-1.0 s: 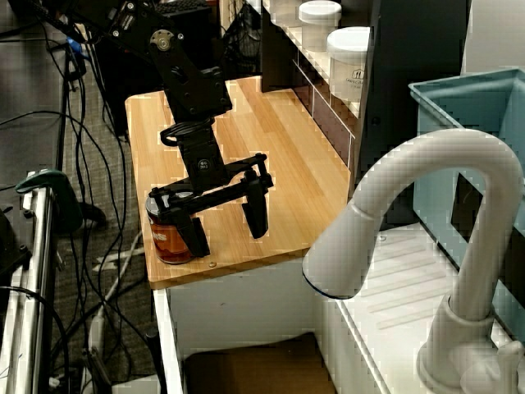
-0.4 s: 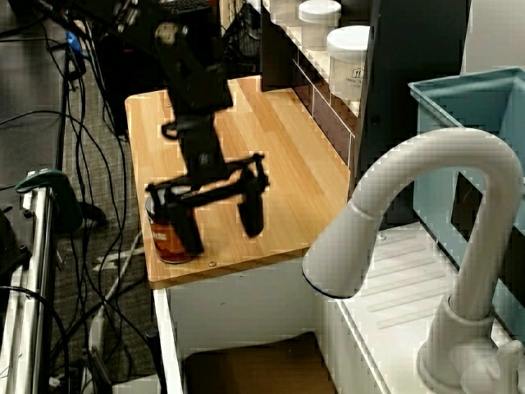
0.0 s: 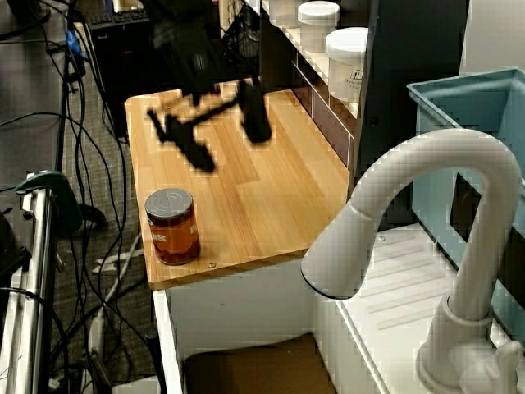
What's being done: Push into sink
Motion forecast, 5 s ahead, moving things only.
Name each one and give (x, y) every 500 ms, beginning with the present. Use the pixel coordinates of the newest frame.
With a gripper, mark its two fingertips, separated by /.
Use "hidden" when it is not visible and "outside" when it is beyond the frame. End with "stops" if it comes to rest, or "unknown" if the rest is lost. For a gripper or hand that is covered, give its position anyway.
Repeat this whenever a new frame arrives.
orange jar with gray lid: (172, 227) (172, 227) (172, 227) (172, 227) (172, 227) (172, 227) (172, 227) (172, 227) (172, 227) (202, 229) (235, 239)
black robot gripper: (208, 170)/(261, 140) (177, 123)/(229, 97) (146, 76)/(197, 54) (124, 77)/(173, 55) (102, 135)/(148, 112) (98, 178)/(143, 152) (103, 206)/(144, 175) (120, 217)/(157, 183) (139, 233)/(176, 196) (173, 248)/(207, 207) (205, 265)/(235, 222)

